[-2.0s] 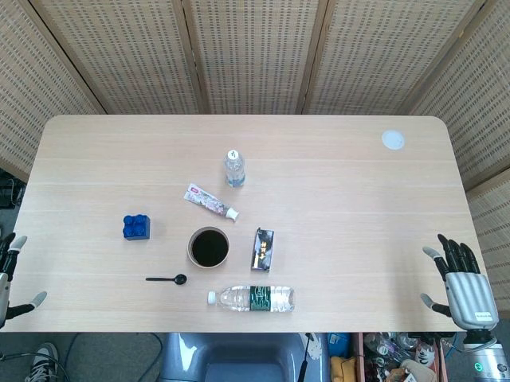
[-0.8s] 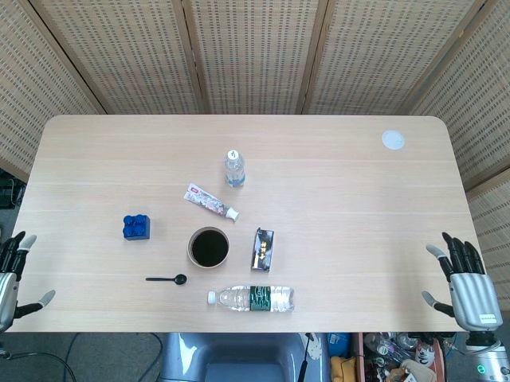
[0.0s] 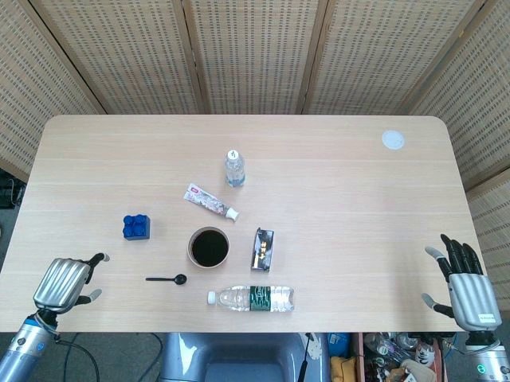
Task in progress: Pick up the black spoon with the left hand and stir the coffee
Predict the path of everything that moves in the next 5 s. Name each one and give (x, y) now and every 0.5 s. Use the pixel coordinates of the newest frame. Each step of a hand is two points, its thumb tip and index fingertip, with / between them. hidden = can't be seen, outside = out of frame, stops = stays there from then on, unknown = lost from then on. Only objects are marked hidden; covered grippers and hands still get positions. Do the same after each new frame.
black spoon: (167, 279) (167, 279) (167, 279) (167, 279) (167, 279) (167, 279) (167, 279) (165, 282) (152, 287) (148, 270) (150, 247)
left robot hand: (100, 290)/(108, 259) (125, 279)/(133, 259) (143, 279)/(149, 266) (152, 281)/(157, 272) (151, 283)/(156, 275) (154, 283)/(157, 276) (154, 282)/(157, 277) (152, 283)/(155, 278) (141, 284)/(143, 277) (133, 267)/(137, 260) (138, 240)/(143, 232)
right robot hand: (422, 294)/(426, 248) (424, 296)/(428, 250) (426, 298)/(430, 251) (430, 299)/(433, 252) (432, 300)/(437, 253) (435, 301)/(440, 254) (435, 300)/(441, 253) (433, 298)/(439, 251) stops

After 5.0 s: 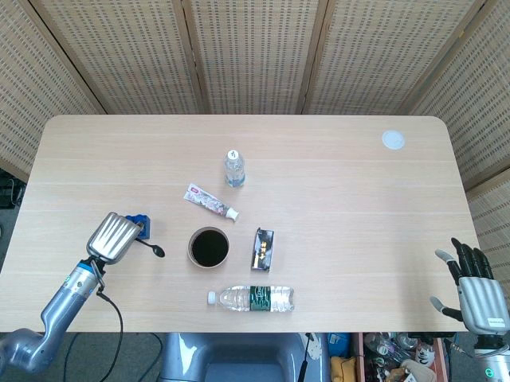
black spoon: (150, 247) (180, 234) hidden hidden hidden hidden hidden hidden hidden hidden hidden
left robot hand: (138, 240)/(143, 232) (175, 230)/(180, 221) (208, 239)/(214, 232) (221, 247)/(227, 240) (222, 237)/(228, 231) (215, 240)/(221, 233) (219, 242)/(226, 236) (219, 237)/(226, 230) (214, 237)/(221, 230) (222, 237)/(228, 231) (216, 239)/(222, 233)
right robot hand: (431, 298)/(436, 251) (431, 299)/(436, 252) (433, 300)/(438, 253) (437, 302)/(444, 255) (442, 304)/(450, 257) stops

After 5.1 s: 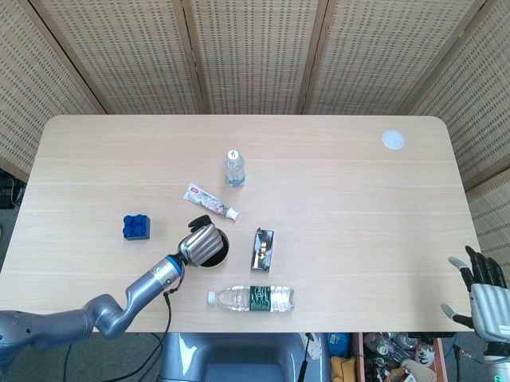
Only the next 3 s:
left robot hand: (214, 240)/(221, 233) (222, 244)/(229, 238) (217, 238)/(224, 231) (213, 238)/(220, 233) (212, 237)/(217, 231) (206, 231)/(209, 223) (198, 230)/(202, 221)

